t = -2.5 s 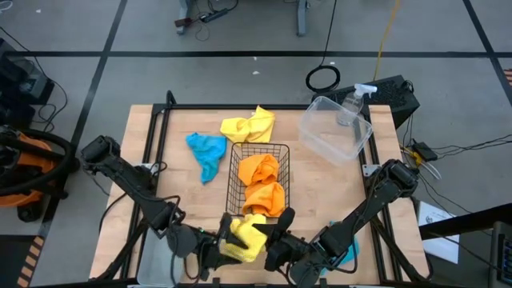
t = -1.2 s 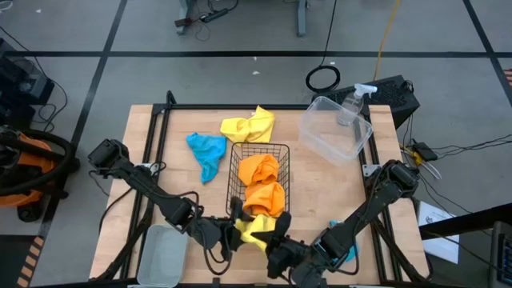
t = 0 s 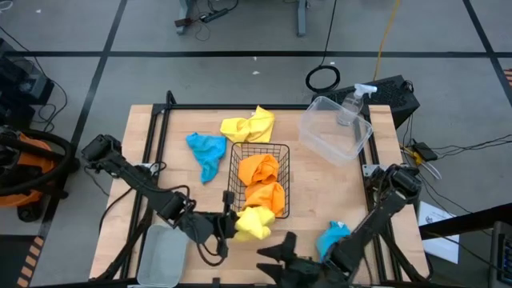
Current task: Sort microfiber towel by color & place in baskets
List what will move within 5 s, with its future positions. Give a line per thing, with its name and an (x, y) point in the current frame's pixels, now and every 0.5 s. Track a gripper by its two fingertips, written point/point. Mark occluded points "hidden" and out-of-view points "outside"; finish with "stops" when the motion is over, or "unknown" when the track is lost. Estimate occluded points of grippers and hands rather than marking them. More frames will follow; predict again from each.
yellow microfiber towel: (254, 223) (251, 228) (251, 230) (255, 229) (262, 224) (266, 220) (265, 219) (264, 219) (264, 221) (276, 197) (295, 155)
robot's left gripper: (253, 224)/(253, 225) (249, 230)/(249, 231) (250, 231)/(248, 240) (241, 234)/(235, 254) (235, 223)/(233, 245) (254, 225)/(251, 251) (263, 206)/(262, 223) (259, 222)/(259, 223) (258, 218)/(258, 224) (240, 206)/(241, 220) (220, 184)/(225, 197)
robot's right gripper: (256, 263)/(257, 250) (249, 234)/(251, 219) (251, 232)/(252, 223) (254, 228)/(255, 227) (270, 223)/(270, 223) (272, 217)/(272, 216) (271, 217)/(271, 217) (271, 219)/(271, 219) (270, 223)/(270, 223) (276, 213)/(276, 212) (294, 162)/(294, 162)

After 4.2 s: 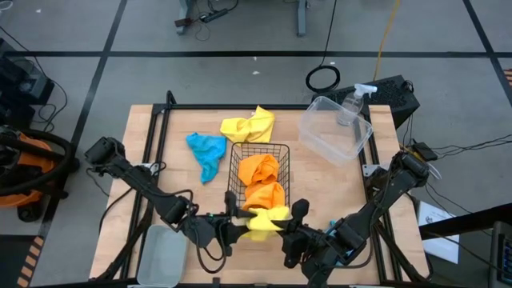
yellow microfiber towel: (265, 222) (284, 180) (303, 138) (313, 118) (316, 118) (317, 121) (318, 123) (319, 124) (321, 127) (320, 130) (320, 133)
robot's left gripper: (257, 216)/(255, 227) (230, 201)/(232, 215) (220, 179)/(224, 189) (244, 214)/(243, 219) (250, 199)/(249, 204) (252, 200)/(251, 204) (251, 200)/(250, 204) (251, 200)/(250, 204) (251, 200)/(250, 204) (251, 200)/(250, 204) (254, 191)/(253, 196)
robot's right gripper: (271, 223)/(271, 222) (283, 194)/(283, 194) (309, 139)/(309, 138) (335, 109)/(335, 108) (327, 111)/(327, 110) (322, 119)/(323, 119) (325, 121)/(325, 121) (324, 122)/(327, 120) (323, 123)/(328, 120) (323, 123)/(327, 121) (325, 126)/(327, 124)

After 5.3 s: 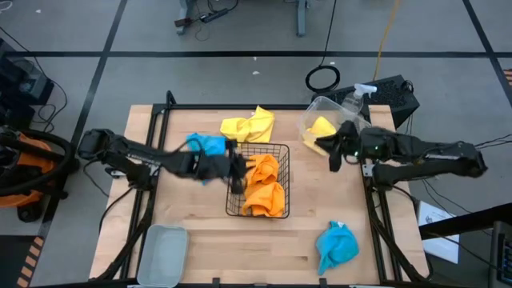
yellow microfiber towel: (249, 126) (249, 126) (249, 126) (251, 126) (251, 126) (253, 126) (252, 125) (250, 124) (251, 142) (252, 160) (253, 178)
robot's left gripper: (255, 161)/(256, 165) (246, 122)/(250, 134) (243, 123)/(245, 132) (246, 127)/(249, 135) (243, 124)/(247, 132) (244, 129)/(245, 130) (247, 127)/(247, 127) (245, 119)/(245, 119) (249, 145)/(249, 145) (248, 168)/(248, 168) (250, 176)/(250, 176)
robot's right gripper: (314, 143)/(315, 140) (297, 164)/(299, 161) (289, 177)/(290, 174) (288, 181)/(289, 178) (288, 181)/(289, 178) (288, 181)/(289, 178) (288, 181)/(289, 178) (281, 179)/(282, 175) (270, 170)/(272, 167) (263, 164)/(269, 154) (258, 180)/(260, 165)

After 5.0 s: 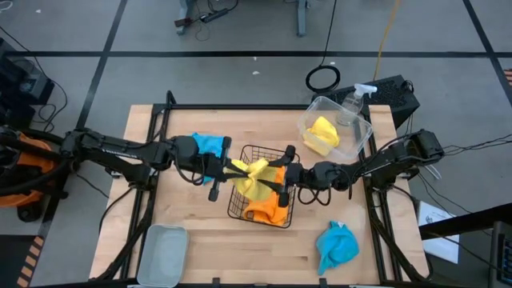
yellow microfiber towel: (253, 178) (255, 188) (257, 196) (260, 202) (263, 200) (266, 199) (266, 199) (274, 201) (275, 203) (270, 196) (259, 172)
robot's left gripper: (250, 176)/(250, 176) (254, 188)/(254, 188) (252, 192)/(252, 192) (252, 195)/(252, 195) (254, 202)/(254, 202) (260, 175)/(258, 184) (255, 185)/(251, 203) (264, 185)/(262, 204) (275, 192)/(273, 207) (271, 190)/(271, 190) (255, 169)/(255, 169)
robot's right gripper: (258, 180)/(260, 165) (261, 187)/(261, 185) (270, 209)/(272, 194) (269, 197)/(276, 176) (262, 207)/(261, 195) (267, 203)/(267, 203) (273, 192)/(273, 192) (281, 184)/(281, 184) (275, 189)/(275, 189) (275, 178)/(276, 175) (278, 193)/(283, 181)

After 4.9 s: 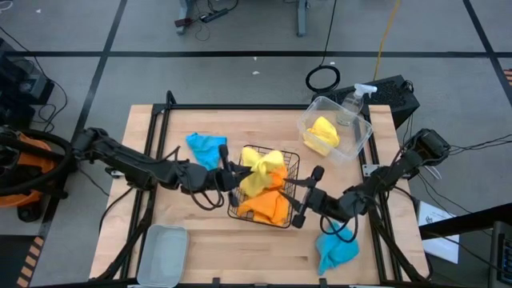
yellow microfiber towel: (259, 170) (258, 181) (257, 192) (256, 196) (257, 190) (258, 185) (259, 182) (262, 193) (265, 208) (265, 209) (268, 181)
robot's left gripper: (257, 168)/(257, 168) (255, 185)/(255, 185) (256, 190)/(256, 190) (263, 179)/(262, 179) (265, 168)/(265, 168) (265, 174)/(265, 175) (259, 176)/(259, 186) (253, 186)/(248, 201) (260, 197)/(256, 207) (263, 201)/(262, 204) (262, 169)/(262, 169)
robot's right gripper: (278, 190)/(283, 180) (272, 192)/(277, 176) (266, 198)/(269, 182) (261, 196)/(264, 181) (259, 203)/(260, 189) (258, 181)/(260, 172) (260, 178)/(260, 178) (267, 211)/(267, 211) (269, 217)/(269, 217) (270, 219)/(270, 219) (270, 200)/(272, 190)

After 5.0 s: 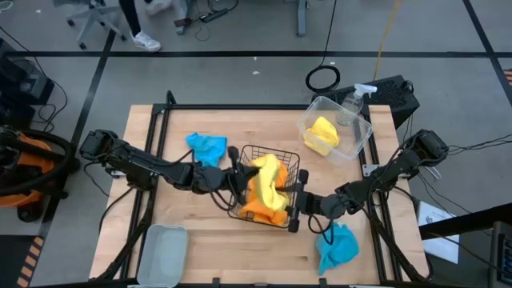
yellow microfiber towel: (268, 181) (266, 180) (266, 184) (267, 196) (270, 200) (275, 194) (285, 182) (311, 152) (326, 134) stops
robot's left gripper: (262, 169)/(262, 169) (264, 173)/(264, 173) (266, 187)/(266, 187) (266, 195)/(266, 195) (267, 198)/(267, 199) (259, 176)/(258, 188) (258, 190)/(254, 205) stops
robot's right gripper: (270, 200)/(272, 190) (268, 186)/(274, 171) (266, 191)/(272, 174) (266, 204)/(270, 182) (264, 200)/(264, 194) (270, 194)/(270, 194) (285, 181)/(285, 180) (321, 140)/(321, 139) (333, 123)/(334, 123) (342, 123)/(342, 123) (336, 129)/(337, 128)

